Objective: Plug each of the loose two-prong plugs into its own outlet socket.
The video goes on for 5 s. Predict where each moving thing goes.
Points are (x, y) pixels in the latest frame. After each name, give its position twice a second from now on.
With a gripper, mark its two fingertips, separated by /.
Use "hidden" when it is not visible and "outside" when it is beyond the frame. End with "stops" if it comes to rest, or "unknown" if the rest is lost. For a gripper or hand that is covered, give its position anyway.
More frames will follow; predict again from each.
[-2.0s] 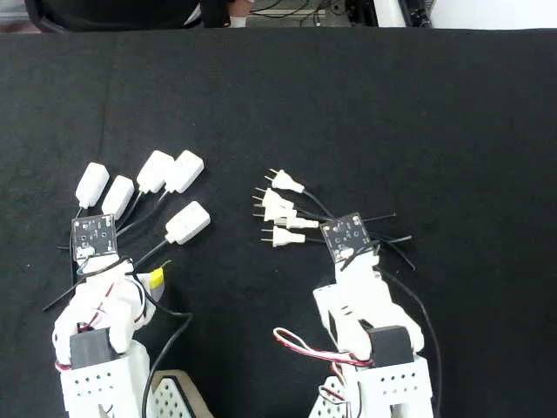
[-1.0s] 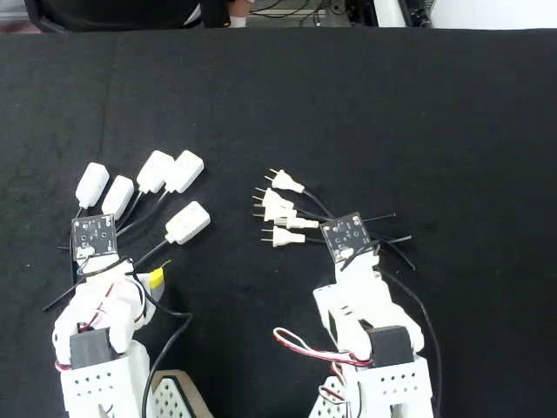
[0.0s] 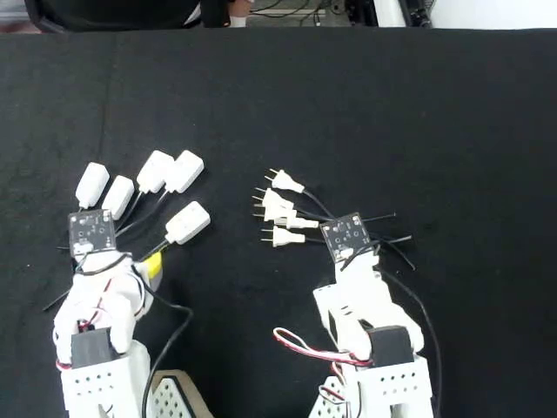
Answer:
white outlet socket with black cord: (187, 223) (187, 223) (187, 223) (187, 223) (187, 223) (196, 228) hidden hidden hidden (222, 273) (222, 273)
left gripper: (160, 253)/(104, 244) (211, 251)/(163, 229) (206, 246)/(167, 223) (203, 241)/(171, 215) (205, 243)/(175, 215) (206, 241)/(186, 219) (223, 292)/(206, 268) (210, 282)/(187, 260) (197, 273)/(169, 253) (184, 264)/(150, 245) (183, 270)/(148, 251)
right gripper: (331, 256)/(340, 253) (331, 256)/(340, 253) (331, 256)/(340, 253) (331, 256)/(340, 253) (331, 256)/(340, 253) (331, 256)/(340, 253) (331, 256)/(340, 253) (330, 248)/(339, 244) (330, 241)/(337, 236) (329, 233)/(336, 227) (312, 228)/(322, 216)

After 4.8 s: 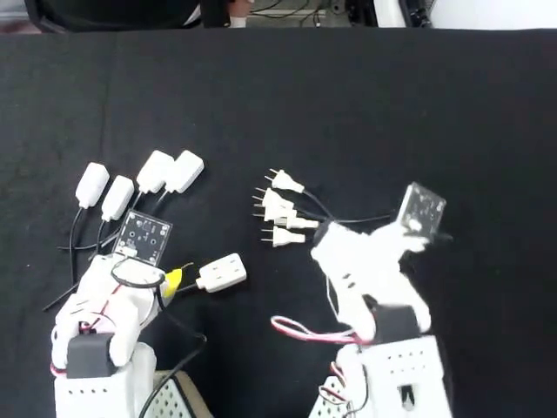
white two-prong plug with black cord: (298, 223) (298, 223) (298, 223) (300, 222) (317, 221) (339, 221) (332, 227) (326, 234) (323, 236) (321, 239) (319, 240)
left gripper: (183, 269)/(148, 250) (184, 273)/(149, 253) (184, 274)/(150, 254) (185, 276)/(151, 256) (185, 277)/(151, 256) (185, 279)/(152, 258) (185, 282)/(155, 261) stops
right gripper: (319, 229)/(329, 220) (301, 226)/(311, 209) (298, 229)/(305, 212) (298, 227)/(304, 214) (315, 226)/(322, 217) (334, 226)/(345, 220) (327, 231)/(338, 224) (320, 238)/(332, 231) (316, 241)/(330, 233) (313, 242)/(328, 235) (312, 244)/(326, 237)

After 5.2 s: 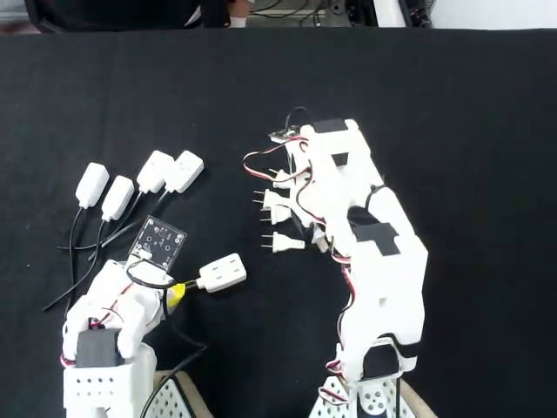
white two-prong plug with black cord: (319, 240) (299, 227) (272, 213) (255, 224) (244, 248) (240, 264) (252, 264) hidden hidden hidden hidden
left gripper: (185, 284)/(156, 262) (187, 284)/(156, 262) (221, 274)/(187, 249) (236, 264)/(196, 238) (234, 257)/(188, 232) (234, 240)/(178, 221) (215, 262)/(171, 239) (191, 269)/(154, 248) (166, 272)/(134, 255) (148, 276)/(120, 261) (150, 277)/(122, 262)
right gripper: (312, 244)/(326, 237) (294, 232)/(307, 225) (263, 216)/(278, 211) (242, 225)/(259, 221) (230, 248)/(247, 243) (223, 259)/(236, 252) (239, 262)/(251, 254) (238, 263)/(250, 255) (234, 264)/(246, 257) stops

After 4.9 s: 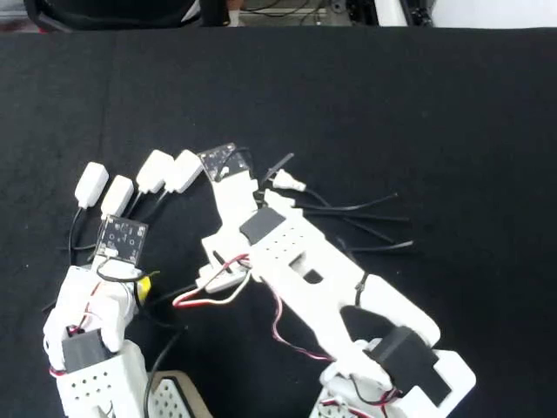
white outlet socket with black cord: (221, 274) (224, 273) (227, 280) (231, 288) (235, 295) (298, 290) (392, 275) (488, 256) (528, 247) stops
right gripper: (230, 266)/(242, 259) (233, 263)/(245, 256) (234, 270)/(246, 263) (235, 278)/(247, 271) (236, 285)/(248, 278) (302, 279)/(315, 274) (399, 266)/(412, 264) (496, 248)/(508, 249) (535, 240)/(547, 243) stops

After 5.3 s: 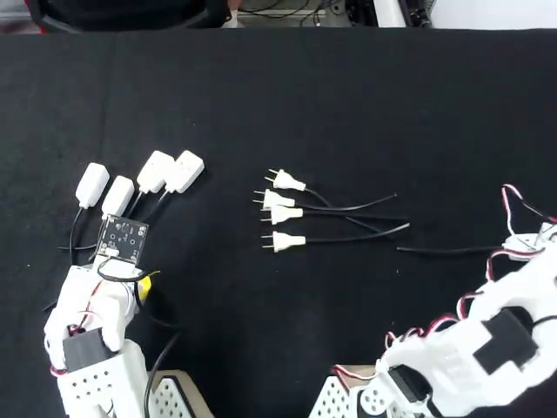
white outlet socket with black cord: (528, 247) (528, 247) (528, 247) (528, 247) (528, 247) (528, 246) (527, 244) (527, 243) (532, 242) (554, 242) (540, 226)

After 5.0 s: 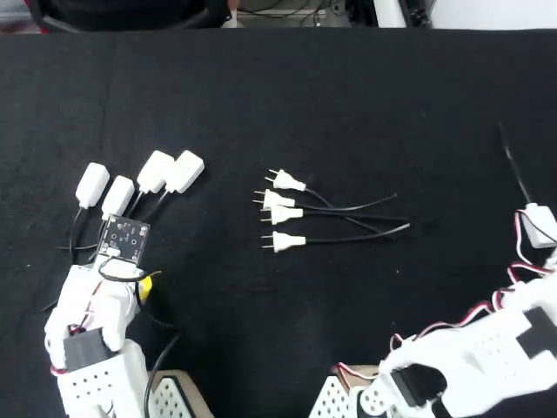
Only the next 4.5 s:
white two-prong plug with black cord: hidden hidden hidden hidden hidden hidden (311, 183) (279, 204) (252, 234) (245, 251)
left gripper: (151, 276)/(122, 262) (151, 276)/(122, 262) (151, 276)/(122, 262) (151, 276)/(122, 262) (151, 276)/(122, 262) (160, 277)/(132, 261) (177, 278)/(148, 260) (227, 261)/(191, 234) (253, 253)/(211, 221) (246, 245)/(204, 215)
right gripper: outside outside (542, 229)/(553, 233) outside (546, 219)/(555, 223) (463, 208)/(474, 208) (326, 190)/(339, 183) (263, 203)/(275, 195) (235, 231)/(247, 223) (228, 245)/(240, 236)

